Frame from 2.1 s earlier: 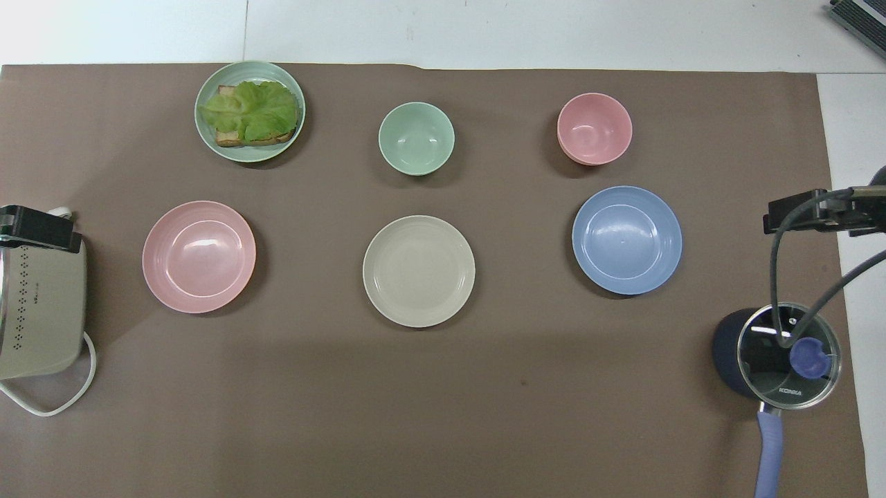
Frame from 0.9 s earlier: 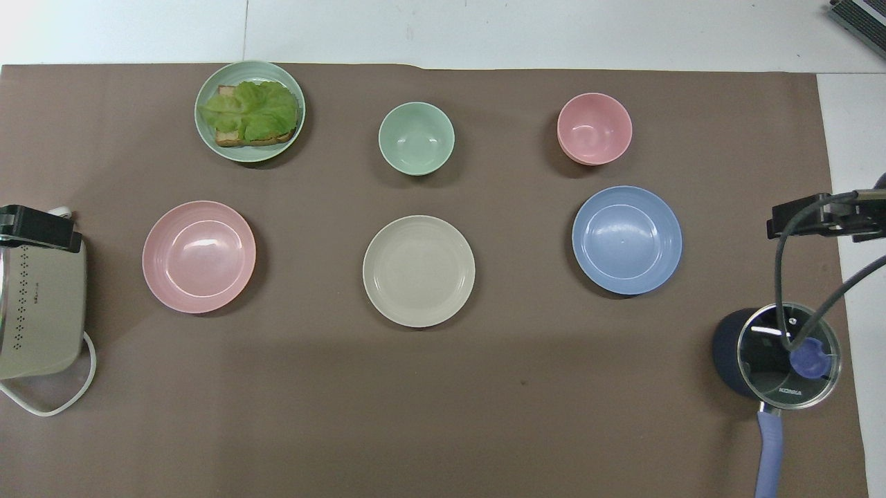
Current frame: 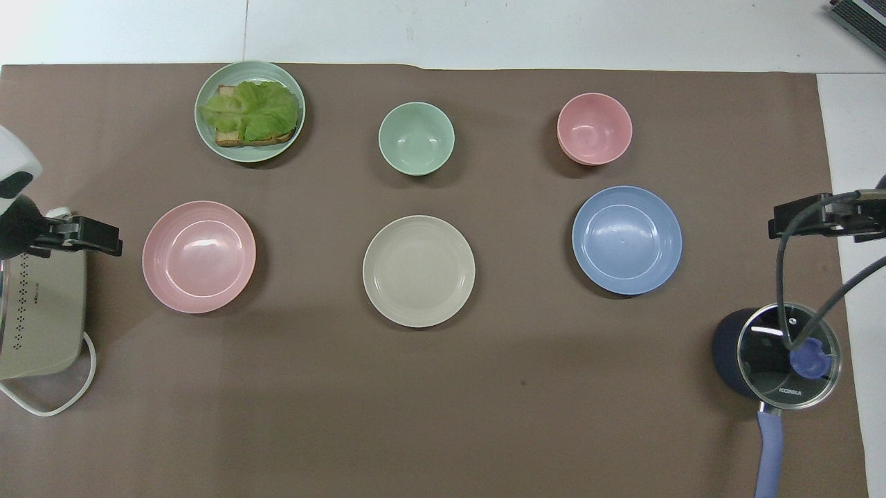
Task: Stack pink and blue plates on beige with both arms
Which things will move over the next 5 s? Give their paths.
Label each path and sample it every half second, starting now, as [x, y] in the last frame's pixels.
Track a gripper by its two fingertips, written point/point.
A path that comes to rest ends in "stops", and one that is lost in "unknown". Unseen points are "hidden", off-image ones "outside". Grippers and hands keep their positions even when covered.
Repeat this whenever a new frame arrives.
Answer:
pink plate: [199, 256] [199, 256] [198, 259] [200, 262] [244, 257] [365, 257] [412, 265] [417, 269] stops
robot's left gripper: [111, 246]/[42, 248] [164, 270]/[109, 274] [163, 286]/[122, 296] [146, 286]/[144, 287] [158, 267]/[156, 268] [319, 275]/[317, 276] [366, 288]/[364, 289] [367, 286]/[361, 289] [352, 260]/[306, 282] [189, 229]/[125, 246] [83, 231]/[2, 228]
robot's right gripper: [857, 232]/[776, 229] [857, 232]/[777, 229] [858, 232]/[777, 229] [858, 232]/[777, 229] [859, 232]/[778, 229] [860, 232]/[779, 228] [860, 232]/[779, 228] [860, 232]/[779, 229] [860, 227]/[779, 224] [813, 208]/[742, 205] [734, 194]/[678, 192]

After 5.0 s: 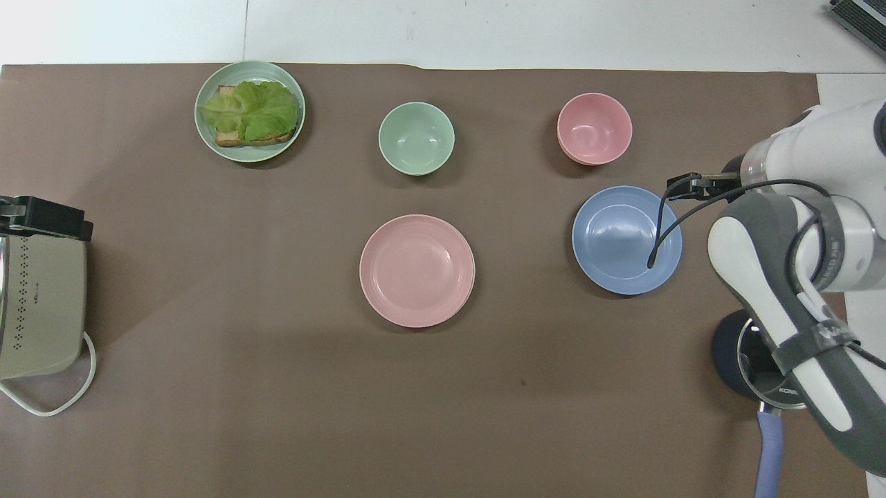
blue plate: [627, 241] [627, 241] [627, 241] [624, 241] [614, 238] [581, 232] [507, 240] [440, 257] [417, 270] stops
robot's right gripper: [731, 195]/[675, 193] [705, 217]/[656, 216] [702, 228]/[657, 229] [685, 231]/[653, 230] [668, 234]/[666, 234] [643, 226]/[641, 226] [563, 239]/[561, 238] [488, 262]/[485, 261] [476, 268]/[474, 268] [476, 272]/[474, 272] [492, 271]/[458, 267]

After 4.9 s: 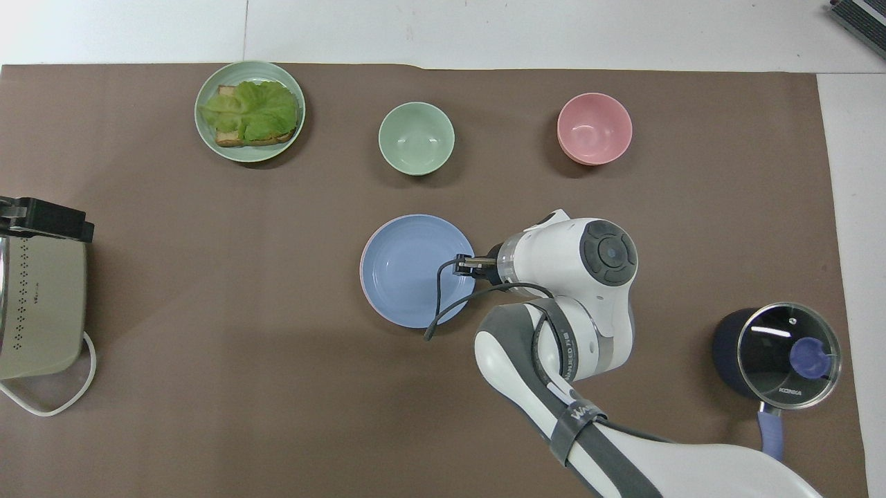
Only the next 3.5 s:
robot's right gripper: [487, 272]/[462, 269] [517, 252]/[470, 245] [651, 228]/[598, 218] [781, 232]/[715, 217] [834, 222]/[756, 211] [841, 213]/[763, 202] [840, 214]/[762, 205] [839, 219]/[761, 212]

